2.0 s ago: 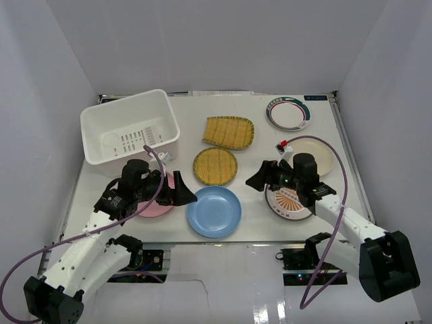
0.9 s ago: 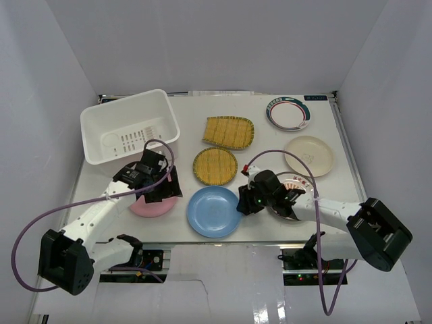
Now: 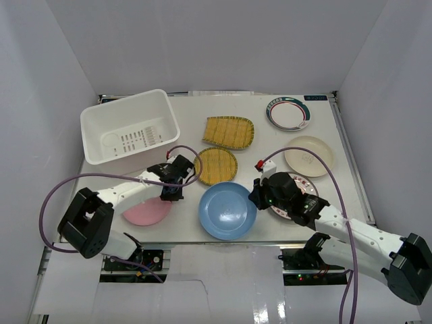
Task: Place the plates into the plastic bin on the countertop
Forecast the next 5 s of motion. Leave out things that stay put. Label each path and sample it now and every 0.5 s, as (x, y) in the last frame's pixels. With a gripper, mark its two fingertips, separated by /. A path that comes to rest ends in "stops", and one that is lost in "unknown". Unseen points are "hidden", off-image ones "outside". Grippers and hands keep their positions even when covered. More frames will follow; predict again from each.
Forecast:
pink plate: (147, 203) (152, 128) (129, 110) (135, 134) (133, 136) (136, 139) (136, 139) hidden hidden hidden hidden
blue plate: (227, 211) (228, 213) (226, 217) (210, 194) (179, 150) (147, 113) (141, 135) (134, 138) stops
round woven yellow plate: (215, 166) (215, 166) (215, 166) (215, 166) (215, 166) (215, 166) (215, 166) (215, 166) (215, 166) (212, 155) (208, 143)
robot's left gripper: (173, 199)/(173, 199) (177, 123)/(177, 123) (151, 103)/(151, 103) (144, 136)/(156, 135) (126, 128)/(150, 121) (126, 145)/(149, 138) (154, 179)/(172, 171) (184, 190)/(200, 182) (192, 179)/(205, 171) (200, 168)/(202, 167) (190, 163)/(192, 162)
robot's right gripper: (249, 196)/(249, 196) (250, 198)/(250, 198) (246, 201)/(246, 201) (238, 185)/(238, 185) (212, 134)/(212, 134) (172, 104)/(172, 104) (160, 117)/(171, 114) (238, 118)/(240, 118) (256, 145)/(265, 150) (247, 136)/(251, 142) (249, 141)/(250, 141)

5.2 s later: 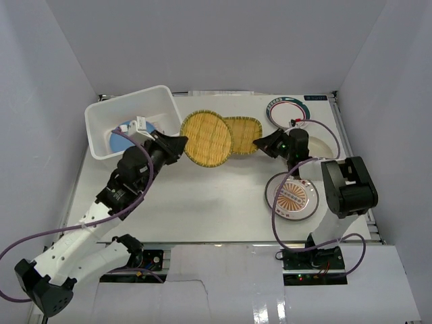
round woven yellow plate: (207, 138) (147, 121) (139, 135) (136, 139) hidden hidden hidden hidden hidden hidden hidden
fan-shaped woven yellow plate: (236, 135) (231, 131) (197, 113) (152, 105) (133, 126) (130, 138) stops
orange sunburst plate: (292, 196) (292, 196) (292, 196) (292, 196) (292, 196) (292, 196) (292, 196) (288, 198) (240, 169) (165, 120) (135, 129)
cream plate: (308, 156) (308, 156) (308, 156) (308, 156) (308, 156) (308, 156) (308, 156) (306, 155) (292, 149) (249, 135) (191, 125)
robot's left gripper: (184, 137)/(185, 137) (116, 124)/(118, 122) (111, 142)/(121, 126) (112, 118)/(126, 104) (145, 128)/(161, 122) (227, 171)/(244, 172) (254, 190)/(271, 193) (269, 190)/(270, 190) (229, 170)/(231, 170) (124, 122)/(125, 121) (115, 141)/(129, 125)
robot's right gripper: (255, 141)/(255, 142) (261, 139)/(262, 139) (221, 116)/(222, 116) (172, 103)/(173, 103) (153, 121)/(167, 120) (289, 112)/(289, 112) (328, 158)/(338, 170) (321, 168)/(322, 170) (321, 161)/(321, 161) (274, 144)/(274, 144) (204, 114)/(204, 114)

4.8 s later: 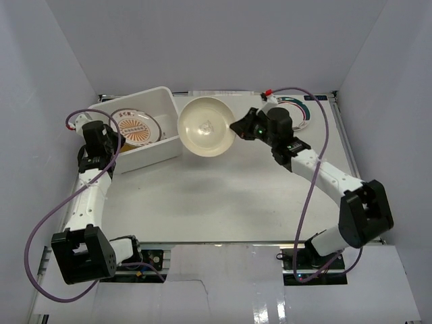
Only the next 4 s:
cream plate: (207, 126) (164, 124) (140, 124) (139, 128) stops
green-rimmed white plate: (288, 113) (288, 113) (288, 113) (288, 113) (282, 109) (242, 93) (154, 108) (140, 129) (139, 129)
robot's left gripper: (117, 139)/(121, 134) (114, 122)/(130, 108) (158, 128)/(173, 127) (187, 182)/(195, 189) (188, 185)/(196, 194) (176, 155)/(190, 164) (137, 145)/(158, 145) (131, 143)/(153, 142) (139, 140)/(159, 142)
robot's right gripper: (231, 125)/(231, 125) (178, 105)/(178, 105) (172, 113)/(184, 112) (287, 119)/(299, 128) (295, 123)/(295, 123) (267, 104)/(267, 104) (177, 105)/(177, 105) (158, 103)/(173, 104) (232, 136)/(251, 130)

